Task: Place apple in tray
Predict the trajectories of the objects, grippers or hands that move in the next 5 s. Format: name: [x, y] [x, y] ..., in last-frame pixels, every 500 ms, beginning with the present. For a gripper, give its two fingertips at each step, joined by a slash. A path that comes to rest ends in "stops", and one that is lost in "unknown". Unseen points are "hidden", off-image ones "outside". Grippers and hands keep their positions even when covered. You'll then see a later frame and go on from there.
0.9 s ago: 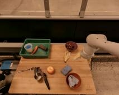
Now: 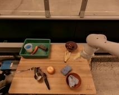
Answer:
robot's right gripper: [75, 60]/[89, 64] [75, 60]/[89, 64] [75, 60]/[89, 64] [71, 60]/[84, 62] [57, 60]/[70, 58] [57, 60]/[69, 58] [54, 60]/[67, 58] [50, 63]/[61, 60] [46, 68]/[58, 64] [46, 68]/[58, 64] [46, 70]/[56, 66]

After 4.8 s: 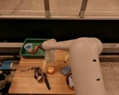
yellow-red apple: [51, 70] [51, 70] [51, 70] [51, 67] [52, 63] [50, 57] [48, 50] [47, 47] [46, 47] [44, 47] [43, 48]
robot's right gripper: [45, 69]/[56, 65] [46, 70]/[56, 67] [48, 71]/[54, 69] [51, 70]/[52, 70] [52, 65]/[53, 65] [51, 57]/[52, 57] [49, 49]/[49, 49] [48, 46]/[48, 46] [48, 46]/[48, 46] [45, 47]/[45, 47] [44, 49]/[45, 49]

